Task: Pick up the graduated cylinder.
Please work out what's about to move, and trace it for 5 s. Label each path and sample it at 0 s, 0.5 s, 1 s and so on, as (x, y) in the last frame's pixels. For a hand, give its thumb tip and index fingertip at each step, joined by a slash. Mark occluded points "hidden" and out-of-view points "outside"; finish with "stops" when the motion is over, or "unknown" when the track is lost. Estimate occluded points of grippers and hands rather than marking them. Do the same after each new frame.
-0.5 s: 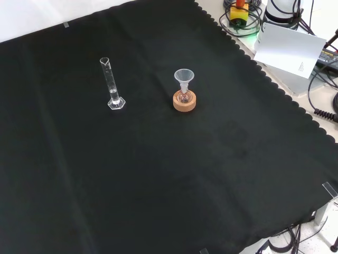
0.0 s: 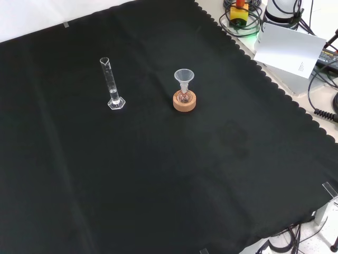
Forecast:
five-fingered robot hand: outside outside outside outside (118, 25)/(85, 16) (113, 38)/(81, 30) (116, 45)/(82, 38) (121, 54)/(87, 49) (122, 64)/(88, 59) (123, 70)/(89, 67) (123, 75)/(91, 73)

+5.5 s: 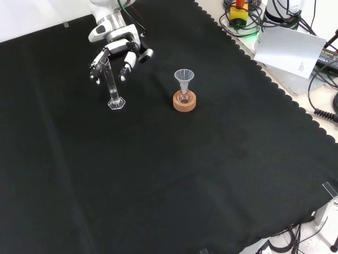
clear graduated cylinder: (111, 85) (111, 85) (111, 85) (111, 85) (111, 85) (111, 85) (112, 85) (112, 85) (111, 82) (111, 77) (111, 66)
five-fingered robot hand: (123, 79)/(92, 78) (122, 82)/(93, 82) (122, 85)/(95, 85) (121, 88)/(97, 88) (119, 86)/(97, 86) (119, 87)/(98, 88) (118, 88)/(100, 90) (116, 88)/(100, 90) (116, 86)/(101, 89) (115, 81)/(102, 84) (116, 71)/(103, 74)

